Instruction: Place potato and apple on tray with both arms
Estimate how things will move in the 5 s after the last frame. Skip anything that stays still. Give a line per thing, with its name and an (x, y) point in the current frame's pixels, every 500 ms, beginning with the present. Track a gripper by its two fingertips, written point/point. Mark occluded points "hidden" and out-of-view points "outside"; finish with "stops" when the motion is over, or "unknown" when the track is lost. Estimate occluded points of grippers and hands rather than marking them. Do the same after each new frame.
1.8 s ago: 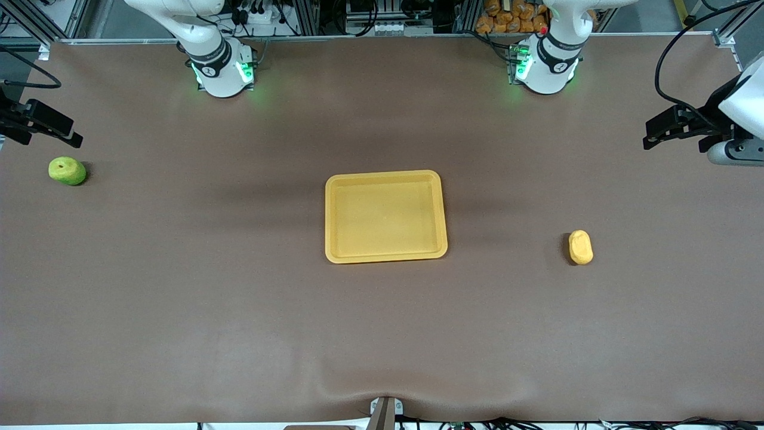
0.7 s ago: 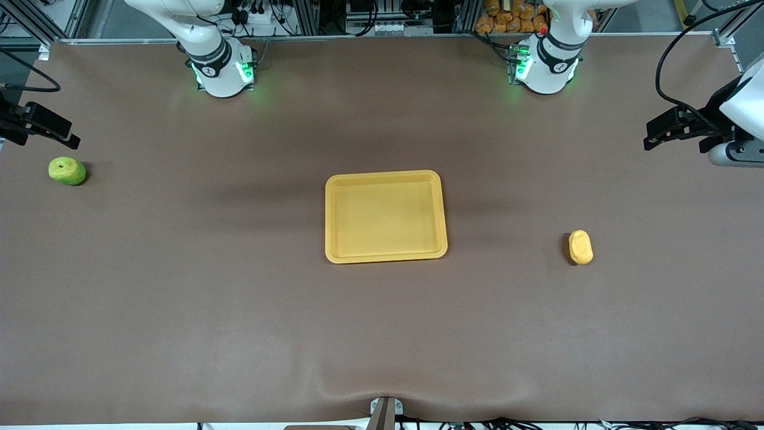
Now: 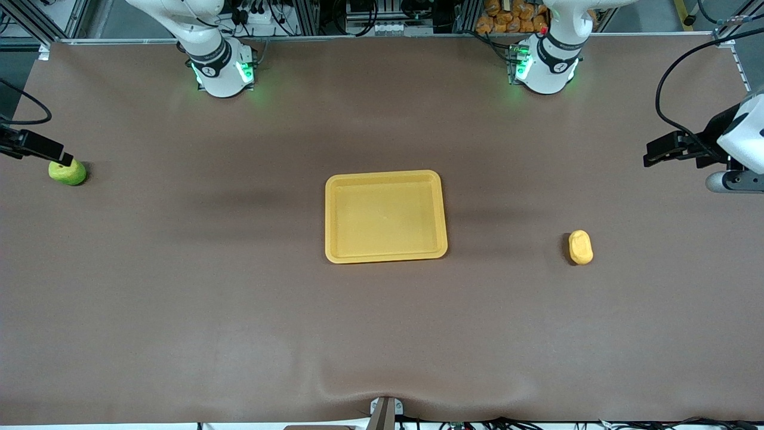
robot's left gripper: (650, 165)/(700, 166) (648, 191)/(696, 190) (649, 211)/(695, 209) (638, 222)/(681, 220) (608, 229)/(648, 230) (627, 235)/(665, 232) (611, 248)/(646, 245) (604, 255)/(638, 252) (603, 253)/(637, 251) (593, 250)/(627, 249) (582, 246)/(614, 246)
robot's right gripper: (25, 154)/(69, 161) (9, 157)/(51, 167) (3, 172)/(44, 183) outside/(29, 194) outside/(24, 194) outside/(16, 190) outside/(28, 185) outside/(32, 180) (19, 172)/(49, 176) (33, 172)/(62, 176) (43, 169)/(71, 173)

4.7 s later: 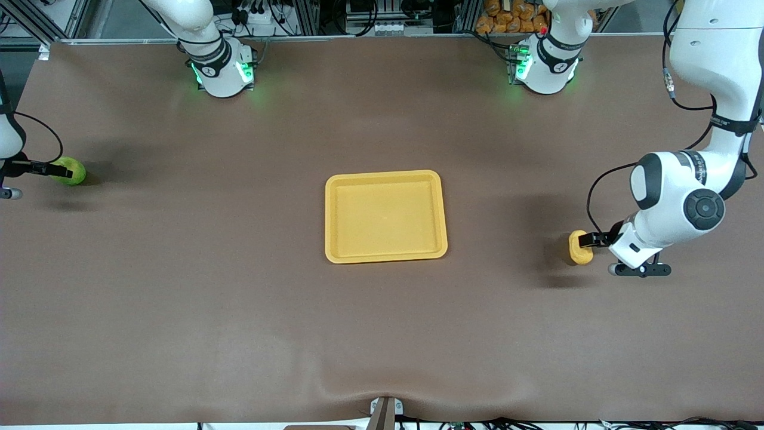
green apple: (67, 171) (67, 171) (67, 171) (61, 174) (48, 184) (39, 199) (46, 212) (63, 224) (82, 232) (115, 240) (150, 240)
yellow potato: (580, 247) (580, 247) (580, 247) (580, 249) (580, 250) (573, 243) (529, 230) (474, 218) (430, 209) (422, 209) (423, 210)
robot's left gripper: (585, 247)/(618, 246) (580, 247)/(612, 246) (570, 249)/(601, 249) (568, 250)/(587, 250) (567, 254)/(585, 254) (566, 244)/(586, 243) (519, 231)/(539, 228) (465, 219)/(485, 214) (416, 210)/(434, 206) stops
robot's right gripper: (41, 170)/(69, 174) (51, 169)/(78, 173) (59, 169)/(83, 171) (55, 173)/(80, 174) (35, 185)/(62, 183) (28, 199)/(57, 196) (32, 216)/(63, 211) (50, 228)/(80, 223) (71, 234)/(100, 232) (103, 240)/(133, 241) (140, 238)/(169, 242)

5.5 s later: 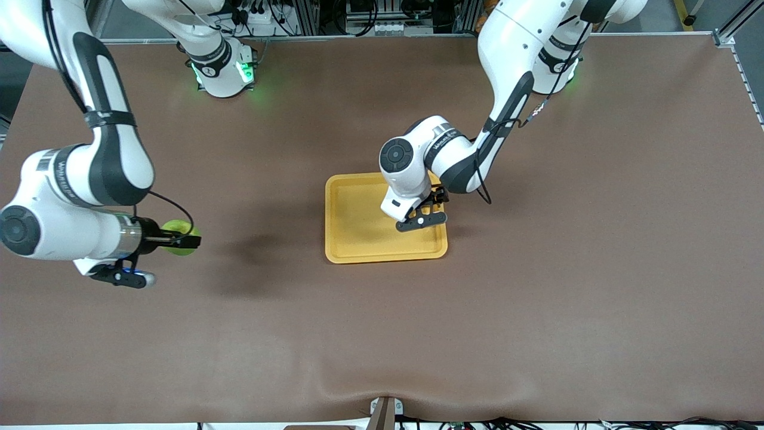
green apple: (180, 238) (210, 234) (268, 233) (308, 228) (332, 224) (345, 222) stops
robot's left gripper: (410, 212)/(440, 205) (439, 224)/(473, 211) (526, 239)/(564, 221) (573, 217)/(614, 201) (603, 198)/(648, 189) (632, 168)/(680, 167) (634, 152)/(682, 153) (648, 150)/(699, 150) (656, 152)/(708, 150) stops
robot's right gripper: (169, 235)/(199, 240) (199, 231)/(229, 237) (255, 229)/(284, 238) (295, 224)/(322, 234) (325, 218)/(351, 230) (333, 215)/(358, 227) (334, 216)/(358, 228) (334, 218)/(361, 231) (325, 216)/(354, 230) (287, 233)/(317, 252) (247, 240)/(275, 263)

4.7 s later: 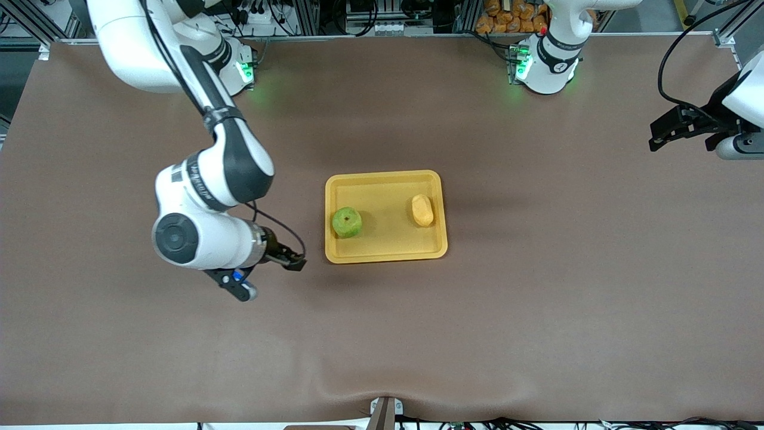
robot's right gripper: (272, 237)/(301, 258) (233, 244)/(261, 268) (196, 245)/(222, 273) (132, 237)/(160, 261) (77, 216)/(114, 232) (29, 185)/(76, 191) (9, 151)/(62, 150) (24, 131)/(79, 129) (17, 145)/(72, 145) (7, 145)/(61, 145) (13, 145)/(66, 145)

